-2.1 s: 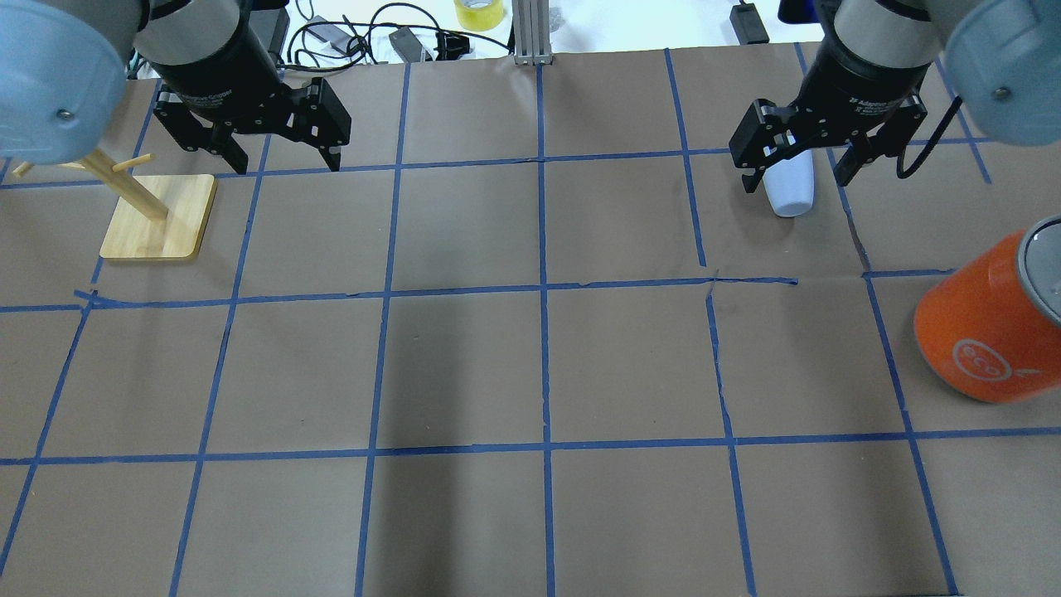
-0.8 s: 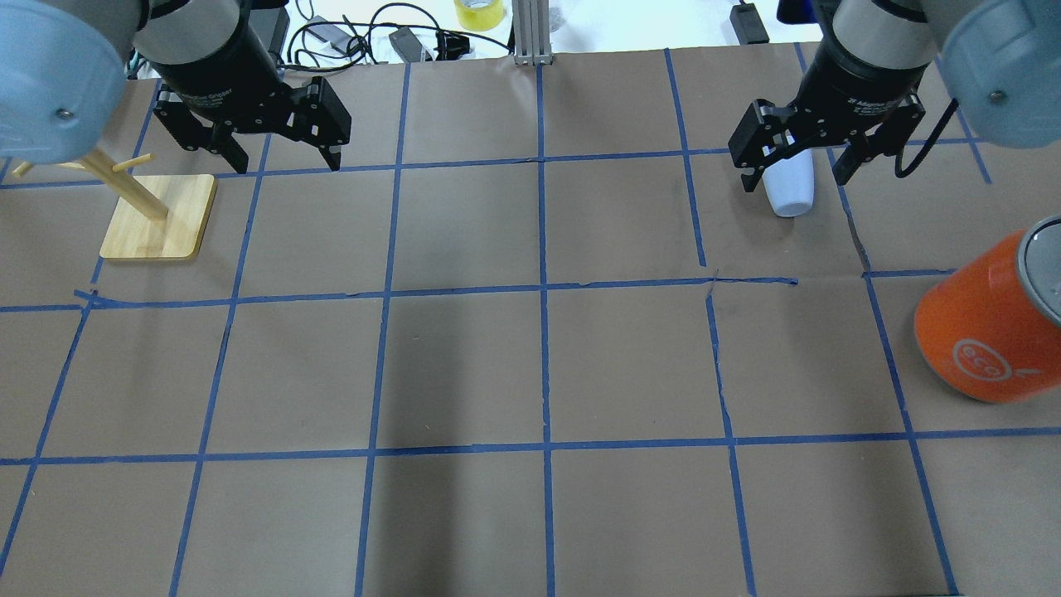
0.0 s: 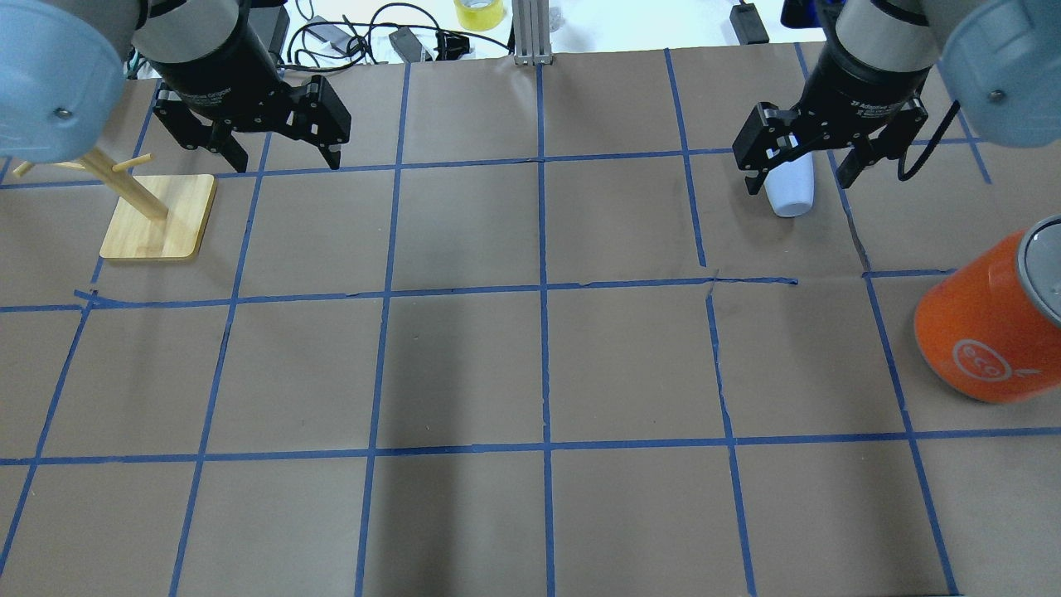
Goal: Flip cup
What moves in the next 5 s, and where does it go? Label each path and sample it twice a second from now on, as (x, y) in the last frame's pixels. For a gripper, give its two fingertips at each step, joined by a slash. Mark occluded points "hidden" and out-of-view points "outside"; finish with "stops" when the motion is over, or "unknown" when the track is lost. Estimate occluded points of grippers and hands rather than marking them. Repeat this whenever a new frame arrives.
pale blue cup: (787, 176) (787, 176) (787, 176) (787, 176) (787, 176) (787, 176) (787, 176) (787, 176) (785, 175) (773, 152) (645, 133)
robot's right gripper: (754, 187)/(838, 182) (754, 189)/(838, 184) (753, 191)/(837, 186) (780, 175)/(864, 171) (821, 151)/(894, 141) (800, 149)/(864, 139) (779, 162)/(836, 157) (765, 175)/(819, 174) (760, 178)/(807, 178) (748, 159)/(792, 152) (621, 141)/(658, 113)

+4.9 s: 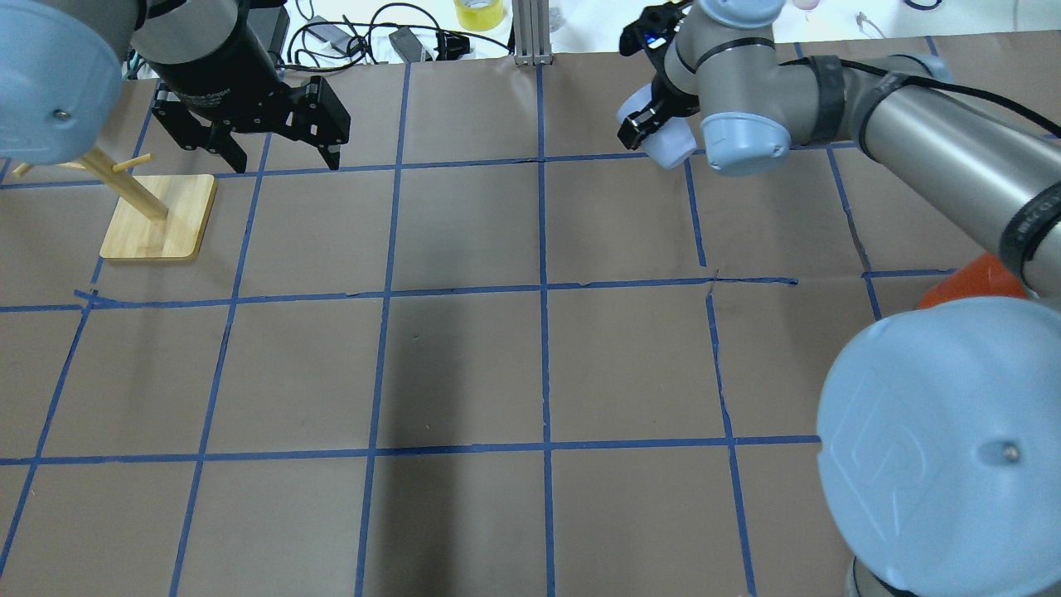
pale blue cup: (657, 129) (564, 157) (506, 192) (482, 221) (476, 237) (474, 244) (473, 247) (465, 249) stops
robot's left gripper: (247, 166)/(332, 162) (247, 166)/(331, 162) (241, 164)/(326, 161) (240, 166)/(325, 163) (241, 169)/(326, 166) (243, 179)/(328, 176) (243, 181)/(327, 178) (242, 181)/(327, 179) (234, 179)/(317, 178) (242, 202)/(314, 198) (330, 218)/(384, 206)
robot's right gripper: (634, 143)/(673, 118) (549, 180)/(570, 141) (500, 219)/(506, 175) (475, 248)/(475, 205) (476, 264)/(474, 221) (473, 269)/(471, 227) (470, 272)/(468, 227) (468, 266)/(468, 214) (485, 230)/(508, 176) (605, 206)/(655, 170) (735, 169)/(808, 143)

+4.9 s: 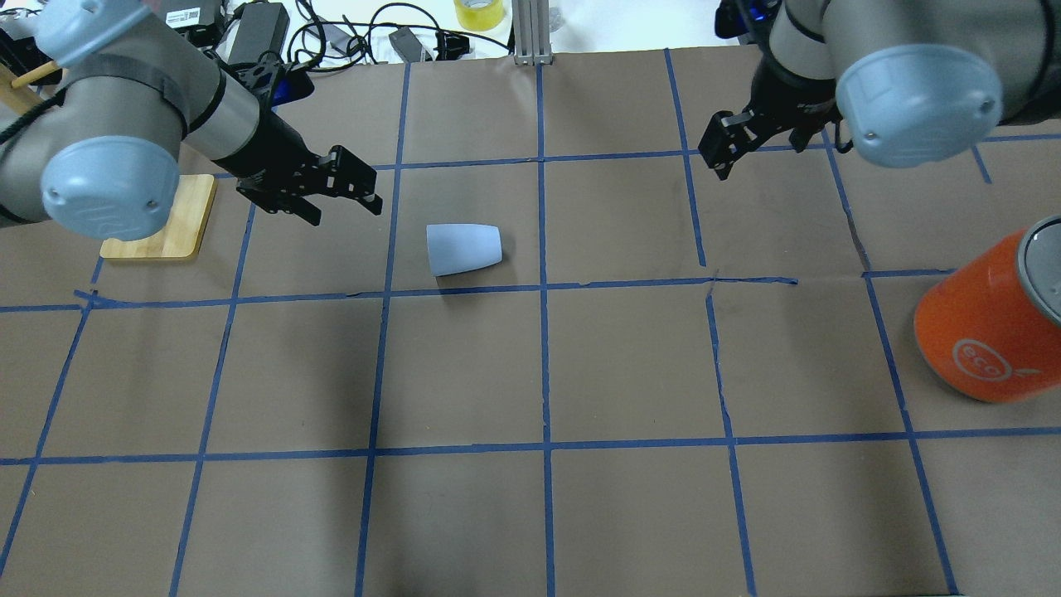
pale blue cup: (464, 249) (464, 249) (464, 249) (464, 249) (469, 247) (468, 239) (455, 213) (353, 199) (292, 190) (301, 199) (305, 194)
robot's left gripper: (320, 218)/(376, 207) (383, 221)/(426, 204) (411, 236)/(448, 216) (427, 247)/(460, 225) (446, 242)/(473, 217) (466, 224)/(470, 221) (455, 195)/(457, 193) (367, 186)/(370, 185) (312, 181)/(315, 181) (314, 188)/(317, 188) (296, 179)/(324, 180)
robot's right gripper: (723, 173)/(793, 147) (762, 164)/(846, 146) (738, 168)/(823, 167) (744, 179)/(831, 178) stops

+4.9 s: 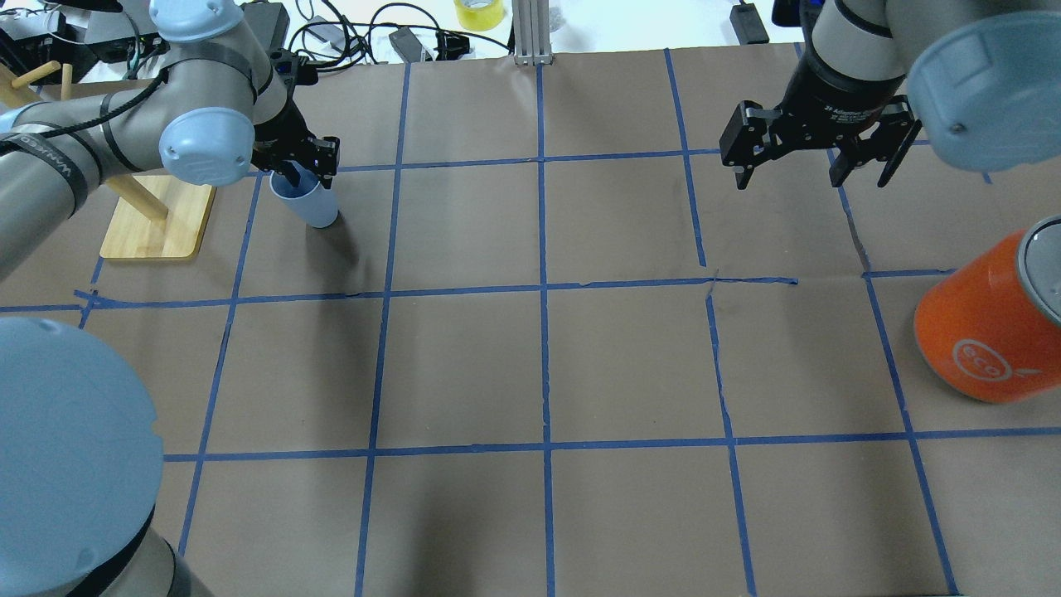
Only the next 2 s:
robot's left gripper: (301, 182)/(323, 183) (278, 157)/(324, 160) (264, 153)/(323, 158) (254, 159)/(317, 163) (253, 164)/(316, 168)

